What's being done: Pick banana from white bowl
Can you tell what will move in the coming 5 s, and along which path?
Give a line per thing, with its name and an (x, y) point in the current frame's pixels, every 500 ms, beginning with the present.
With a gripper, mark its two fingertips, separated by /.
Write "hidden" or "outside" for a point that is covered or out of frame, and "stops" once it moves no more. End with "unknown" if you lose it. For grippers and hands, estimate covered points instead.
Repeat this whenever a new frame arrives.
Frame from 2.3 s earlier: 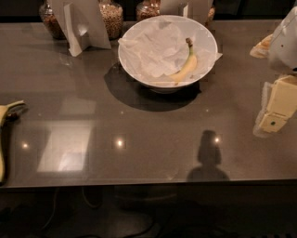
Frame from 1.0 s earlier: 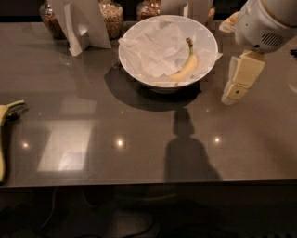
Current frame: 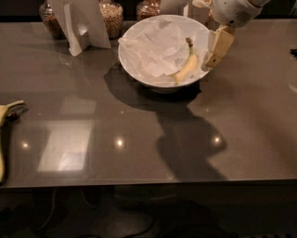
robot gripper: (193, 3)/(205, 69) (190, 2)/(203, 68) (185, 6)/(199, 61) (181, 13)/(193, 50) (181, 25)/(191, 48) (184, 41)/(190, 49) (185, 50)/(190, 53) (181, 45)/(190, 60) (180, 44)/(190, 63) (179, 48)/(190, 66) (180, 53)/(191, 71)

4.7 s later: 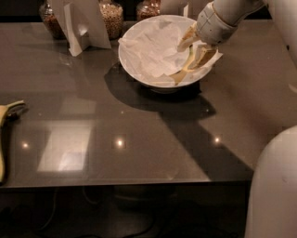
yellow banana: (185, 69) (185, 69) (185, 69) (185, 69) (185, 69) (185, 70) (184, 71) (182, 71) (181, 71) (179, 70) (177, 69)
robot gripper: (179, 50)/(190, 68) (180, 54)/(191, 72) (180, 59)/(193, 75) (178, 61)/(192, 78) (177, 62)/(191, 79) (175, 64)/(189, 80) (174, 65)/(187, 81) (171, 67)/(184, 81) (169, 70)/(182, 81) (170, 68)/(182, 79) (170, 66)/(181, 76)

